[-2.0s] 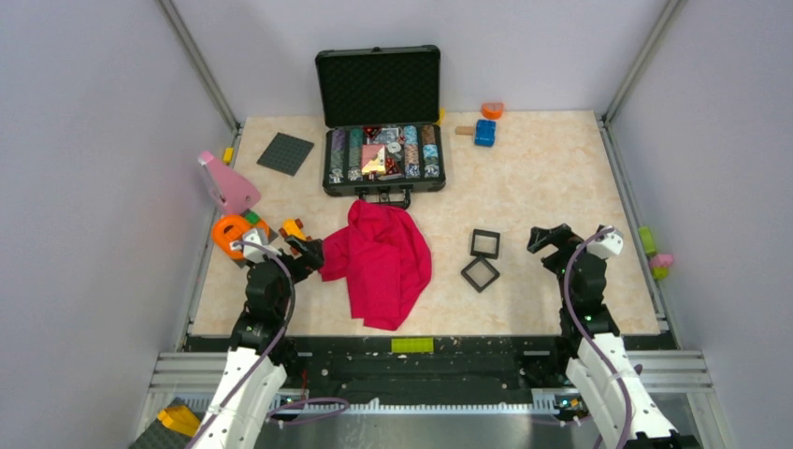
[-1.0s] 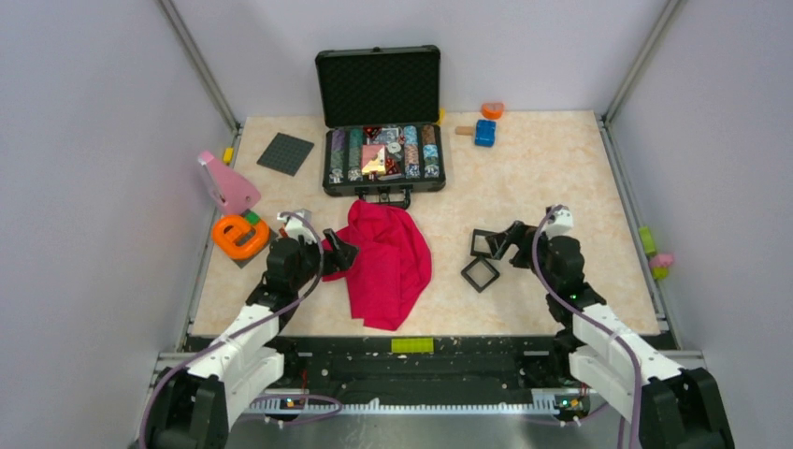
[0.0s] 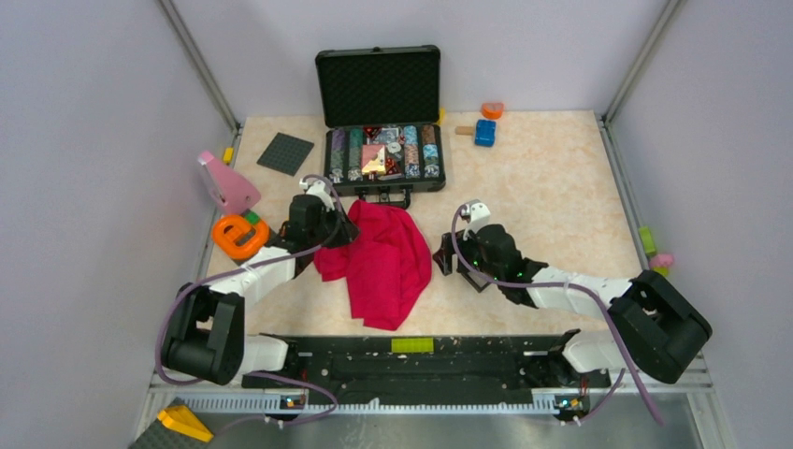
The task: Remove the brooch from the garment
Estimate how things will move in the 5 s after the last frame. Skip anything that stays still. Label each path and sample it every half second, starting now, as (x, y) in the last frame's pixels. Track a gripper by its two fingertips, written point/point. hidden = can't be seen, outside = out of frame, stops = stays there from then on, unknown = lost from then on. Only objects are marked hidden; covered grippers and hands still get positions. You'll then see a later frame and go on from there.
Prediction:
red garment: (378, 263) (377, 262) (377, 264) (377, 264) (377, 264) (397, 269) (398, 270) (399, 270) (393, 245) (387, 257) (377, 265)
small gold brooch: hidden hidden hidden hidden hidden (403, 243) (404, 247) (405, 248) (405, 206) (390, 241) (382, 266)
robot's left gripper: (353, 232)/(359, 231) (360, 224)/(360, 224) (368, 230)/(368, 230) (374, 229)/(374, 229) (379, 225)/(383, 224) (344, 217)/(371, 214) (337, 251)/(366, 243) (362, 248)/(362, 248) (355, 162)/(355, 162) (341, 232)/(341, 232) (313, 246)/(313, 246)
robot's right gripper: (434, 255)/(455, 246) (426, 257)/(445, 246) (379, 243)/(391, 231) (370, 253)/(382, 240) (375, 239)/(375, 239) (427, 239)/(427, 239) (445, 268)/(445, 268) (445, 269)/(445, 269) (441, 186)/(441, 186) (425, 300)/(425, 300) (425, 277)/(448, 271)

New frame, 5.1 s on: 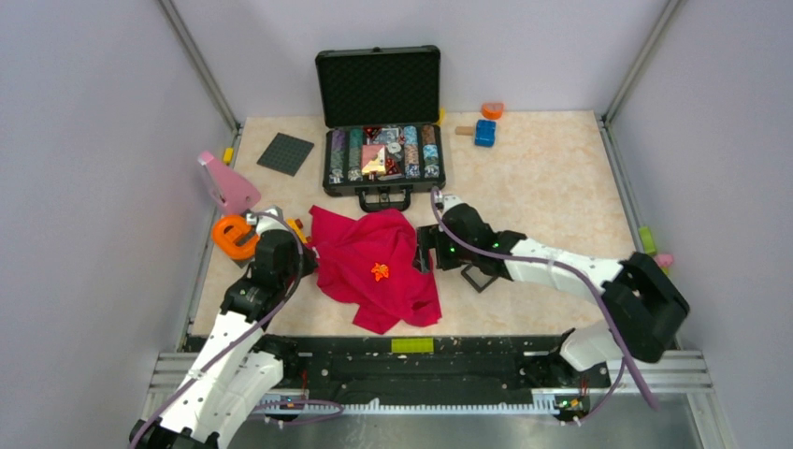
red garment: (375, 267) (375, 254) (378, 189) (383, 166) (370, 233) (365, 261) (369, 260) (369, 260) (369, 260) (371, 259) (379, 255)
small gold brooch: (380, 270) (384, 255) (398, 182) (395, 172) (348, 243) (328, 274) (328, 274) (328, 274) (328, 274) (334, 274) (351, 273)
black hinged display box: (482, 259) (482, 259) (482, 259) (482, 259) (482, 259) (482, 260) (483, 260) hidden (498, 237) stops
robot's left gripper: (312, 253)/(312, 253) (318, 246)/(318, 246) (337, 116)/(337, 116) (309, 183)/(309, 183) (275, 232)/(275, 232) (276, 233)/(289, 221) (271, 234)/(292, 218) (283, 250)/(303, 235) (297, 274)/(309, 259) (302, 283)/(313, 267) (322, 280)/(325, 278)
robot's right gripper: (413, 263)/(439, 257) (409, 246)/(409, 246) (426, 123)/(426, 123) (421, 184)/(421, 184) (428, 250)/(451, 247) (450, 249)/(478, 249) (444, 294)/(464, 293) (486, 259)/(506, 264) (428, 278)/(451, 274) (432, 268)/(432, 268) (470, 215)/(470, 215)

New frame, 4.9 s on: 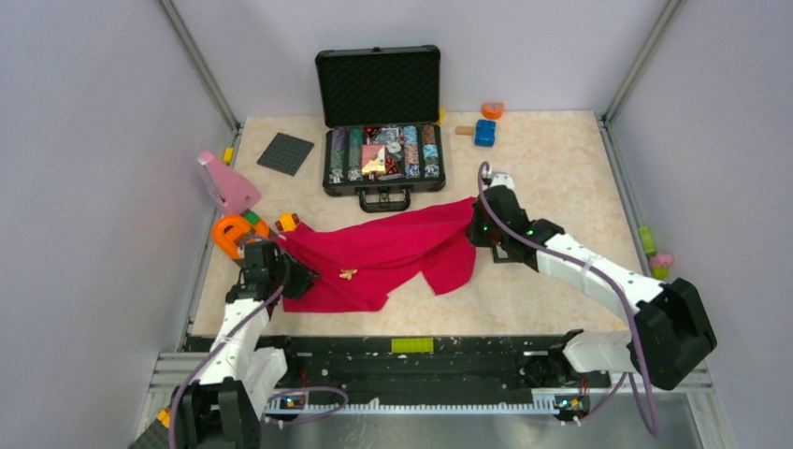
small gold brooch: (348, 273) (361, 272) (361, 272) (361, 272) (361, 272) (362, 270) (367, 265) hidden hidden hidden hidden
robot's left gripper: (314, 281)/(319, 274) (332, 279)/(332, 279) (342, 268)/(360, 263) (337, 275)/(354, 271) (331, 266)/(348, 263) (331, 266)/(348, 264) (350, 276)/(368, 279) (359, 261)/(384, 274) (361, 252)/(388, 271) (367, 249)/(386, 263) (380, 253)/(386, 257)
robot's right gripper: (467, 232)/(467, 232) (461, 200)/(467, 201) (414, 241)/(429, 237) (384, 262)/(404, 260) (370, 257)/(385, 264) (373, 249)/(377, 251) (386, 245)/(386, 245) (392, 244)/(392, 244) (392, 243)/(392, 243) (390, 242)/(390, 242) (402, 232)/(403, 232)

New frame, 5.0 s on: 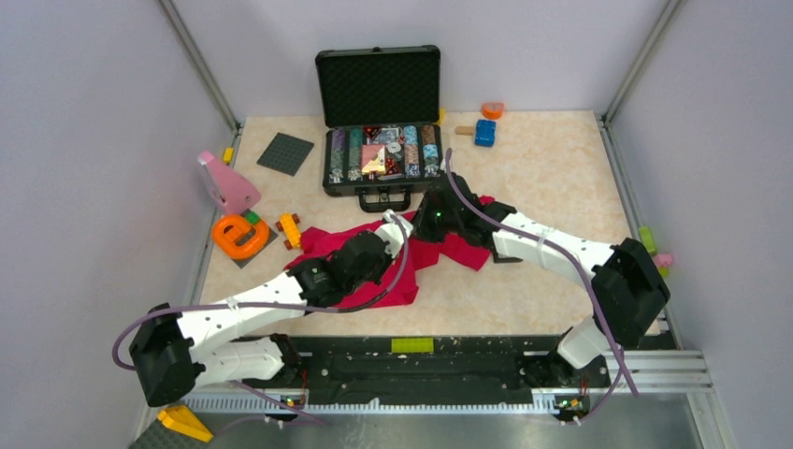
small gold brooch: hidden (398, 265) hidden hidden (389, 265) (406, 263) (421, 253) (426, 259) stops
robot's left gripper: (384, 255)/(384, 255) (374, 249)/(400, 273) (381, 255)/(402, 279) (388, 258)/(391, 260) (387, 252)/(387, 252) (406, 252)/(406, 252) (414, 246)/(414, 246) (416, 249)/(416, 249) (398, 243)/(412, 254) (398, 246)/(412, 259) (404, 262)/(409, 268)
robot's right gripper: (403, 232)/(403, 233) (402, 223)/(407, 225) (439, 247)/(447, 250) (443, 240)/(451, 243) (442, 247)/(448, 248) (427, 270)/(432, 268) (423, 265)/(429, 262) (424, 253)/(424, 252) stops

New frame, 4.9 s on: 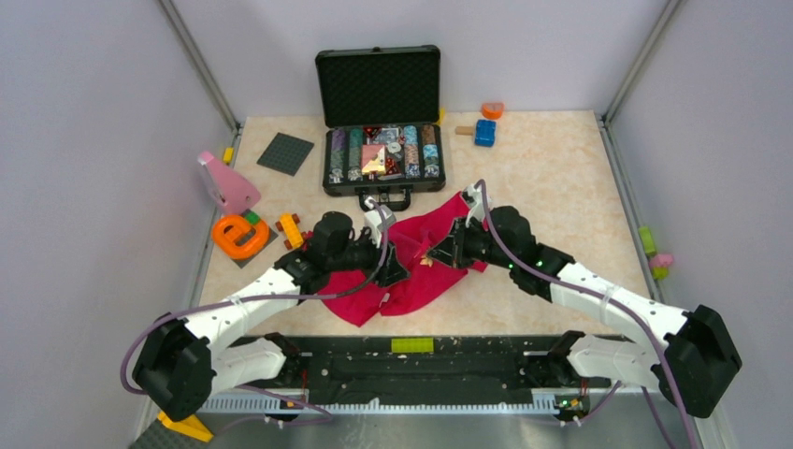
red garment: (394, 259) (397, 259) (392, 249) (363, 209) (309, 230) (396, 154) (372, 226) stops
small gold brooch: (426, 259) (442, 256) (474, 246) (503, 234) (495, 235) (496, 230) (479, 237) (445, 244) (430, 250) (424, 253) (423, 253)
robot's left gripper: (399, 262)/(410, 274) (408, 264)/(408, 264) (395, 260)/(395, 260) (334, 165)/(334, 165) (330, 175)/(330, 175) (299, 93)/(299, 93) (294, 196)/(328, 196) (370, 232)/(381, 239) (399, 231)/(402, 247) (408, 235)/(410, 252) (413, 240)/(414, 252)
robot's right gripper: (428, 252)/(428, 252) (444, 248)/(444, 248) (482, 244)/(482, 244) (513, 232)/(513, 232) (500, 232)/(500, 232) (501, 227)/(501, 227) (488, 231)/(488, 231) (449, 240)/(449, 240) (433, 248)/(433, 248) (427, 248)/(427, 248) (426, 250)/(426, 250)

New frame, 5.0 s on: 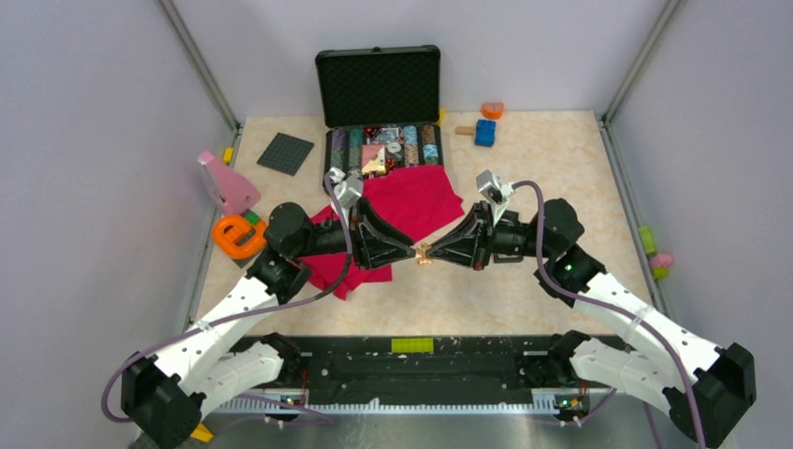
small gold brooch: (423, 253) (423, 252) (424, 247) (424, 246) (424, 246) (420, 246) (419, 246) (417, 246) (416, 247) (415, 243) (417, 233)
robot's left gripper: (414, 241)/(415, 250) (417, 247)/(417, 247) (417, 244)/(417, 244) (417, 244)/(417, 244) (417, 244)/(417, 244) (416, 244)/(416, 244) (416, 243)/(416, 243) (412, 240)/(413, 247) (411, 241)/(412, 249) (404, 235)/(409, 248) (395, 226)/(401, 241)
robot's right gripper: (426, 250)/(426, 250) (424, 251)/(424, 247) (417, 260)/(417, 248) (414, 257)/(415, 245) (414, 254)/(416, 242) (416, 249)/(418, 240) (417, 245)/(417, 245) (418, 246)/(418, 246) (417, 247)/(417, 246) (416, 248)/(416, 248) (417, 232)/(417, 232)

